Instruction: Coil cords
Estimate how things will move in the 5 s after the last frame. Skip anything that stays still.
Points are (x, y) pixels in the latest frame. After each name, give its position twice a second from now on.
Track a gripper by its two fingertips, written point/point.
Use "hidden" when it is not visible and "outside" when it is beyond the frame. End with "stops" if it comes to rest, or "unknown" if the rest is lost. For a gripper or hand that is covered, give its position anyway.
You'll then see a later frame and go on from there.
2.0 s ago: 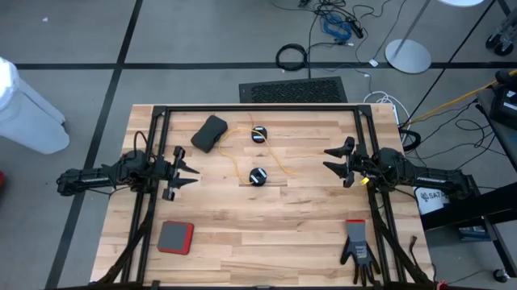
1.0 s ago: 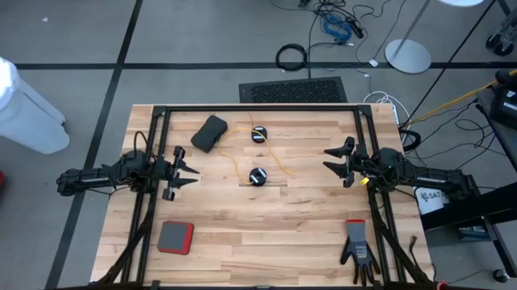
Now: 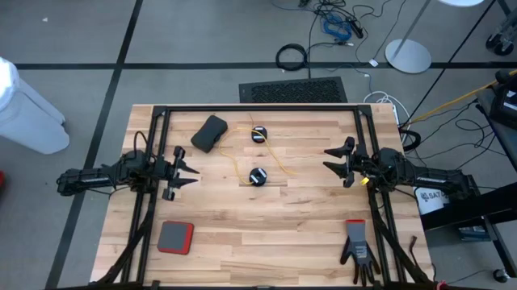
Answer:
robot's right gripper: (323, 162)/(324, 152) (323, 162)/(324, 152) (323, 162)/(324, 152) (323, 162)/(324, 152) (323, 162)/(324, 152) (325, 160)/(325, 149) (325, 160)/(325, 150) (325, 160)/(325, 150) (361, 143)/(359, 130) (341, 133)/(342, 117) (309, 168)/(311, 156)

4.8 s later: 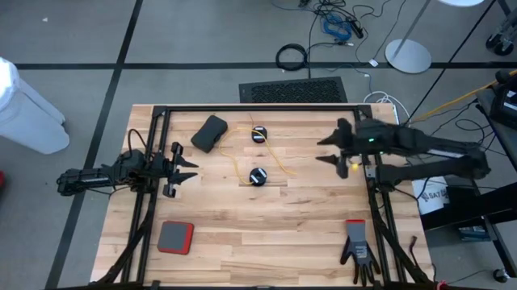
robot's left gripper: (199, 167)/(198, 174) (199, 167)/(198, 174) (199, 167)/(198, 174) (199, 167)/(198, 174) (199, 167)/(198, 175) (201, 164)/(200, 171) (204, 163)/(204, 170) (211, 165)/(212, 171) (219, 166)/(219, 172) (228, 164)/(229, 170) (237, 164)/(237, 171)
robot's right gripper: (315, 158)/(316, 145) (293, 173)/(293, 161) (297, 159)/(295, 142) (271, 151)/(271, 135) (284, 161)/(284, 147) (285, 170)/(286, 157) (276, 174)/(278, 162) (266, 185)/(267, 172) (260, 187)/(260, 175) (259, 183)/(259, 174) (259, 182)/(260, 174)

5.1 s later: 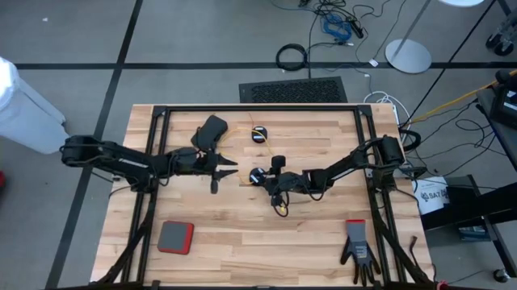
black cord spool: (258, 176) (257, 176) (255, 179) (265, 180) (286, 180) (295, 180) (295, 176) stops
yellow cord: (251, 154) (251, 154) (251, 155) (254, 160) (261, 167) stops
robot's left gripper: (239, 165)/(239, 172) (246, 169)/(246, 176) (246, 174)/(246, 181) (259, 168)/(259, 175) (284, 162)/(284, 169) (284, 167)/(285, 177) (283, 164)/(284, 174) (284, 168)/(284, 178) (287, 168)/(288, 178) (288, 172)/(288, 174) (288, 171)/(288, 171)
robot's right gripper: (259, 182)/(260, 173) (260, 180)/(260, 174) (258, 177)/(258, 177) (269, 178)/(269, 178) (290, 175)/(290, 175) (299, 173)/(299, 173) stops

